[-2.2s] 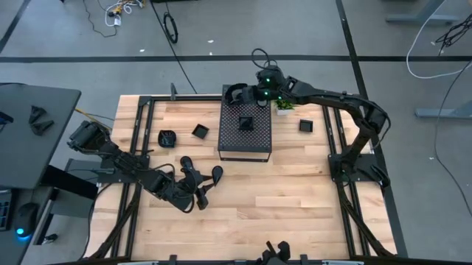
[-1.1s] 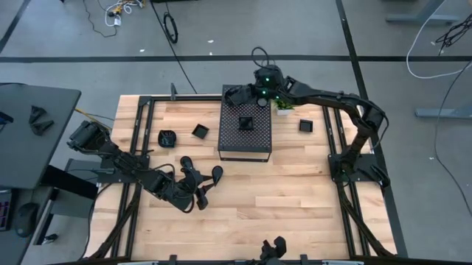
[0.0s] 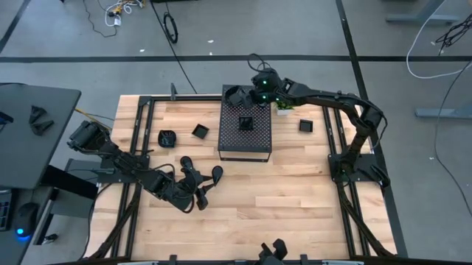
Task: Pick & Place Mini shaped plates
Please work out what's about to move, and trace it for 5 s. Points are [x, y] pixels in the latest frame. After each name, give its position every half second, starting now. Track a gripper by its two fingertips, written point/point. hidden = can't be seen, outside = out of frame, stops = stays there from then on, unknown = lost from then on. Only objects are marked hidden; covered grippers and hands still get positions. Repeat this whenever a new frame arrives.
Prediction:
black square mini plate: [167, 180] [167, 180] [167, 180] [167, 180] [168, 180] [170, 182] [171, 184] [190, 197] [214, 213] stops
robot's left gripper: [213, 178]/[216, 184] [213, 179]/[216, 184] [210, 187]/[212, 194] [174, 202]/[174, 208] [170, 185]/[171, 191] [167, 184]/[168, 189] [169, 189]/[169, 189] [189, 203]/[189, 203] [208, 216]/[208, 216] stops
robot's right gripper: [245, 97]/[245, 97] [239, 97]/[239, 97] [235, 165]/[235, 164] [236, 194]/[236, 194] [233, 187]/[233, 187] [232, 186]/[232, 186] [232, 186]/[232, 186] [235, 201]/[235, 201] [220, 218]/[219, 211] [220, 218]/[218, 213] [219, 216]/[219, 216]

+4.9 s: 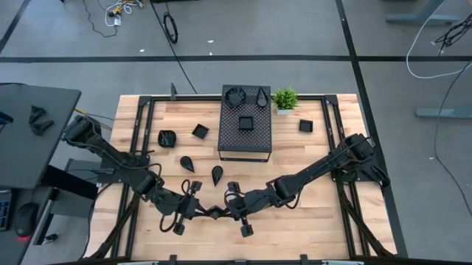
black square mini plate: [215, 213] [224, 206] [238, 177] hidden [247, 123] stops
robot's left gripper: [209, 214]/[209, 215] [211, 205]/[208, 213] [212, 188]/[212, 195] [218, 193]/[218, 199] [219, 194]/[219, 201] [219, 194]/[219, 201] [219, 194]/[219, 201] [196, 182]/[198, 188] [186, 170]/[186, 175] [186, 166]/[185, 172] [186, 170]/[185, 174]
robot's right gripper: [219, 216]/[219, 215] [228, 219]/[228, 219] [237, 163]/[237, 163] [246, 124]/[246, 124] [246, 127]/[246, 126] [246, 133]/[246, 126] [253, 148]/[254, 146] [253, 177]/[253, 177] [238, 195]/[238, 194] stops

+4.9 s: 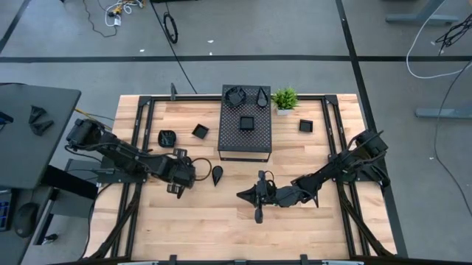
black teardrop mini plate: [187, 163] hidden [195, 191] [195, 192] [196, 192] [197, 192] [197, 191] [197, 192] [204, 203] stops
robot's left gripper: [185, 167]/[185, 172] [190, 177]/[190, 180] [195, 196]/[195, 198] [190, 180]/[190, 183] [188, 179]/[188, 182] [191, 198]/[191, 199] [193, 186]/[193, 186] [190, 185]/[190, 185] [203, 203]/[203, 203] [198, 199]/[198, 199] [204, 205]/[204, 205]

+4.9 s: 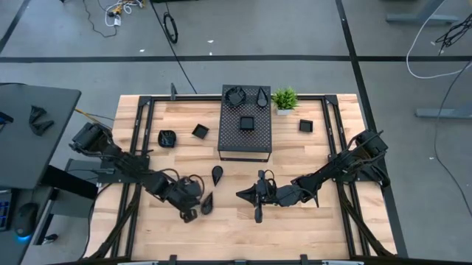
black teardrop mini plate: [207, 204] hidden hidden hidden hidden hidden hidden hidden hidden hidden [258, 91]
robot's left gripper: [200, 203]/[200, 203] [211, 206]/[211, 206] [196, 205]/[196, 206] [194, 202]/[194, 203] [196, 201]/[196, 201] [197, 200]/[198, 201] stops
robot's right gripper: [236, 195]/[236, 194] [235, 195]/[235, 195] [222, 209]/[224, 205] [215, 204]/[220, 198] [216, 205]/[219, 201] [216, 207]/[219, 203] [217, 204]/[217, 203] [221, 195]/[221, 195] [244, 109]/[244, 109] [264, 88]/[264, 88] [264, 84]/[264, 84]

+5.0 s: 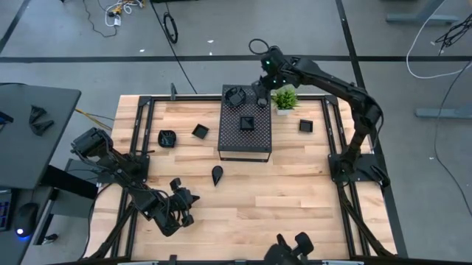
robot's right gripper: [264, 84]/[264, 84] [264, 88]/[265, 88] [265, 92]/[265, 92] [262, 93]/[265, 92] [269, 94]/[271, 93] [267, 99]/[267, 99] [268, 95]/[268, 95] [257, 148]/[258, 148] [302, 154]/[302, 153] [305, 133]/[306, 131] [305, 136]/[307, 130]

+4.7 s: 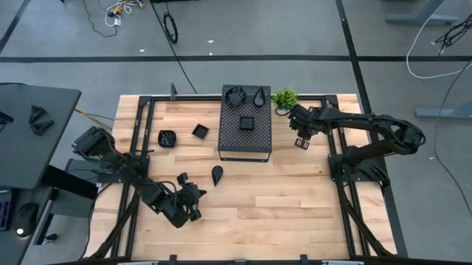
robot's right gripper: [302, 133]/[304, 128] [307, 136]/[309, 130] [305, 132]/[306, 128] [304, 133]/[305, 130] [305, 133]/[305, 132] [304, 120]/[304, 120] [266, 124]/[266, 124] [246, 128]/[246, 128] stops

